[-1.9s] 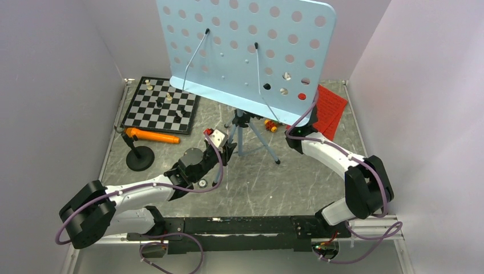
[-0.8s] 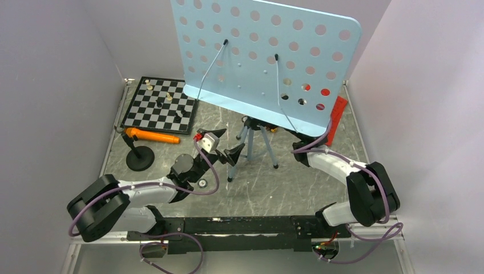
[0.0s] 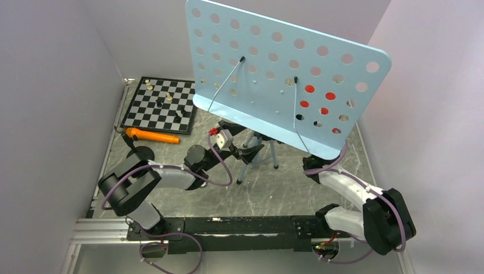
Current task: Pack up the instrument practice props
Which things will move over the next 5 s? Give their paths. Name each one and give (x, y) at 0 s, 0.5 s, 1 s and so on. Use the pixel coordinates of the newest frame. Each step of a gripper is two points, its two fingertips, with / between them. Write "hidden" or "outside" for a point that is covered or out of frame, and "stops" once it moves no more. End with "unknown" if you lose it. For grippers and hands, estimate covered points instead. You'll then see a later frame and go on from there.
light blue perforated music stand with tripod legs: (284, 92) (288, 92) (284, 88) (285, 87) (279, 89) (275, 88) (269, 87) (260, 91) (254, 95) (251, 105) (249, 115)
robot's left gripper: (251, 125)/(264, 144) (263, 128)/(272, 147) (265, 131)/(272, 149) (266, 133)/(270, 149) (264, 134)/(269, 149) (255, 137)/(260, 150) (245, 142)/(251, 152) (238, 143)/(245, 152) (230, 146)/(237, 153) (233, 144)/(233, 144) (236, 146)/(236, 146)
robot's right gripper: (256, 119)/(258, 116) (258, 120)/(260, 117) (258, 118)/(260, 114) (259, 118)/(260, 114) (258, 119)/(259, 115) (251, 119)/(252, 116) (244, 117)/(245, 114) (240, 114)/(240, 113) (235, 115)/(235, 114) (237, 118)/(237, 119) (238, 124)/(238, 125)

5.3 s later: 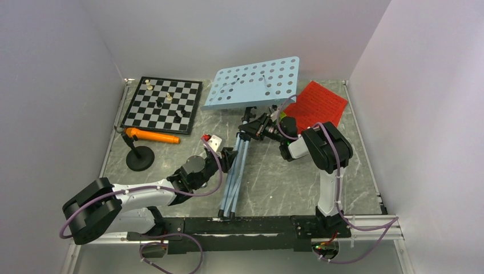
light blue perforated music stand with tripod legs: (248, 120) (249, 126) (249, 129) (253, 130) (250, 132) (242, 134) (239, 135) (242, 134) (240, 136) (237, 145) (235, 147)
robot's left gripper: (233, 148)/(238, 151) (228, 156)/(243, 165) (233, 165)/(247, 173) (240, 164)/(242, 164) (235, 160)/(248, 167) (233, 160)/(248, 167) (234, 160)/(249, 165) (237, 158)/(243, 159) (234, 160)/(242, 161) (231, 167)/(239, 169) (227, 168)/(236, 170)
robot's right gripper: (239, 126)/(239, 128) (241, 131)/(242, 132) (242, 134)/(243, 135) (246, 131)/(246, 133) (242, 137)/(242, 138) (233, 141)/(233, 143) (232, 142)/(232, 144) (233, 139)/(234, 141) (231, 139)/(232, 143) (235, 142)/(237, 150) (244, 145)/(248, 153)

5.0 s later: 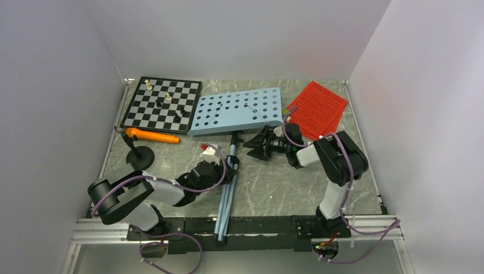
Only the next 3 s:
light blue perforated music stand with tripod legs: (234, 147) (237, 145) (244, 142) stops
robot's left gripper: (227, 168)/(236, 170) (229, 166)/(237, 168) (235, 152)/(235, 152) (236, 142)/(238, 143) (217, 141)/(234, 144) (192, 148)/(213, 147) (184, 148)/(206, 143)
robot's right gripper: (243, 145)/(247, 152) (258, 155)/(268, 160) (267, 143)/(279, 144) (269, 141)/(281, 142) (260, 146)/(275, 144) (267, 136)/(286, 134) (270, 133)/(292, 133)

